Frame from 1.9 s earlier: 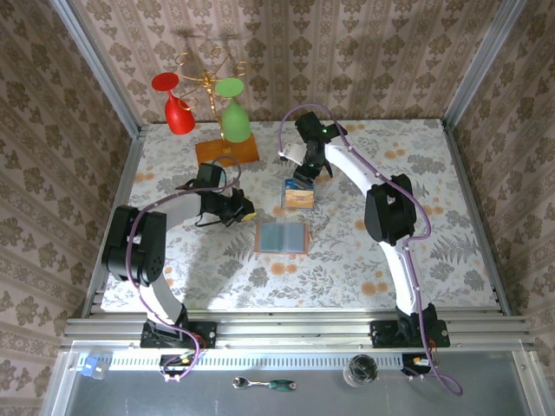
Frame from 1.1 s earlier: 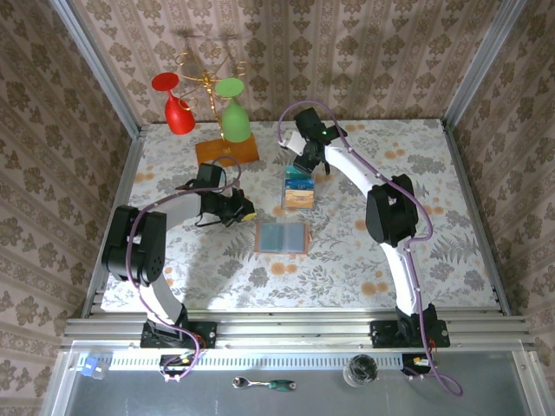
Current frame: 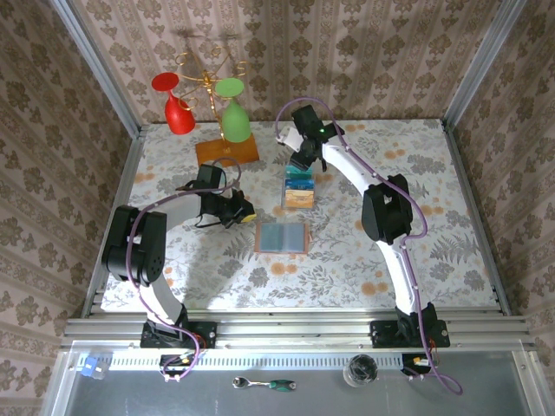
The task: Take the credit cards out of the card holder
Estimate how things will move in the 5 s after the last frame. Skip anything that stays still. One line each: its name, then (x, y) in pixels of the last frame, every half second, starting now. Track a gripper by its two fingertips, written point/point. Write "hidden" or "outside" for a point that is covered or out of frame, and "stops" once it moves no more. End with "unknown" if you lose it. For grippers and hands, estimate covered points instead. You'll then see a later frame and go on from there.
robot's left gripper: (255, 215)/(255, 214) (255, 214)/(255, 214) (256, 214)/(256, 214) (257, 223)/(257, 223) (260, 229)/(260, 229) (260, 237)/(260, 237) stops
robot's right gripper: (300, 160)/(309, 146) (300, 164)/(309, 150) (299, 164)/(309, 152) (285, 186)/(295, 182) (272, 209)/(280, 208) (273, 225)/(282, 225) (269, 229)/(278, 230) (267, 233)/(276, 235) (266, 236)/(275, 238) (268, 236)/(277, 238) (270, 235)/(279, 237)

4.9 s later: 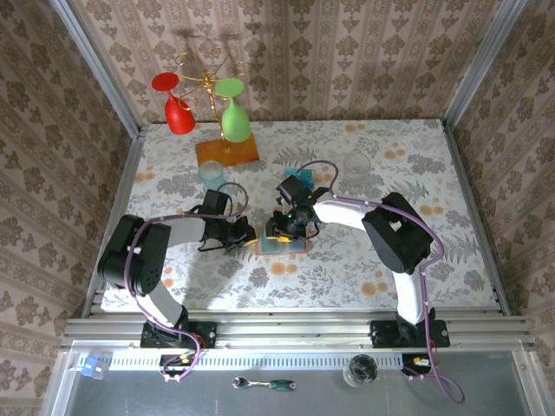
robot's left gripper: (256, 239)/(256, 238) (257, 238)/(257, 238) (255, 232)/(255, 232) (264, 230)/(267, 228) (265, 233)/(269, 230) (270, 233)/(272, 231) (272, 230)/(276, 228) (282, 231)/(285, 229) (291, 232)/(296, 229) (293, 228)/(299, 223) (278, 225)/(283, 221)
robot's right gripper: (270, 236)/(279, 238) (273, 234)/(282, 237) (274, 234)/(282, 237) (274, 234)/(282, 237) (274, 234)/(281, 237) (274, 234)/(281, 237) (277, 224)/(285, 228) (288, 218)/(296, 222) (292, 216)/(300, 220) (295, 211)/(303, 214) (292, 219)/(300, 222)

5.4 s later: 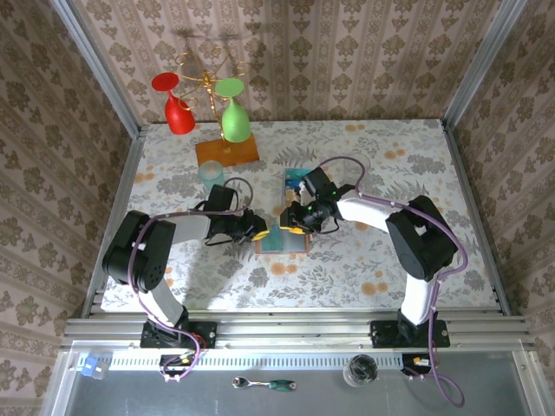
robot's left gripper: (267, 232)/(269, 230) (263, 233)/(264, 233) (262, 235)/(262, 235) (261, 237)/(261, 237) (258, 235)/(259, 235) (258, 236)/(259, 236) (259, 236)/(259, 236) (259, 236)/(259, 236) (258, 236)/(258, 236) (258, 235)/(258, 235) (264, 230)/(264, 230)
robot's right gripper: (281, 226)/(290, 229) (275, 236)/(284, 239) (274, 235)/(282, 238) (273, 233)/(281, 236) (270, 228)/(277, 231) (270, 230)/(277, 233) (268, 232)/(274, 234) (271, 233)/(278, 235) (274, 234)/(281, 236) (276, 232)/(283, 234) (277, 229)/(284, 230)

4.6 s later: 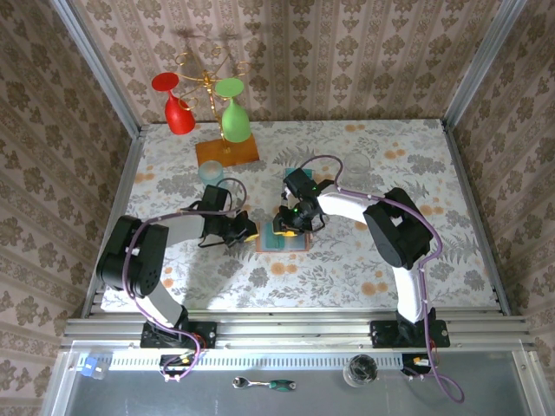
teal credit card: (275, 236) (275, 236) (275, 236) (275, 237) (275, 237) (276, 237) (275, 237) (275, 237) (279, 235) (285, 226) (291, 216)
robot's right gripper: (276, 232)/(283, 233) (276, 228)/(283, 229) (276, 229)/(284, 231) (277, 233)/(285, 235) (277, 234)/(284, 235) (279, 234)/(286, 236) (277, 234)/(283, 236) (280, 235)/(282, 236) (285, 232)/(286, 233) (292, 229)/(292, 229) (294, 216)/(294, 216)

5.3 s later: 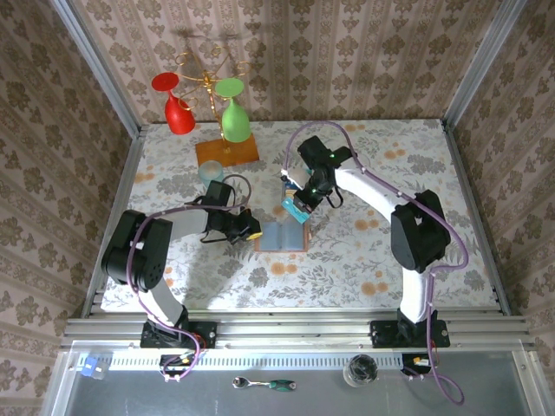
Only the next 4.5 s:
teal credit card: (295, 210) (297, 190) (300, 171) stops
robot's left gripper: (261, 232)/(262, 232) (259, 227)/(259, 227) (256, 226)/(257, 226) (254, 226)/(255, 225) (225, 218)/(232, 215) (181, 216)/(206, 204) (154, 212)/(183, 202) (159, 203)/(188, 199) (166, 202)/(195, 201) (169, 196)/(199, 196)
robot's right gripper: (299, 206)/(299, 206) (306, 176)/(306, 176) (305, 166)/(305, 166) (304, 166)/(305, 163) (315, 177)/(323, 159) (336, 193)/(358, 171) (357, 200)/(386, 192) (369, 194)/(399, 192) stops

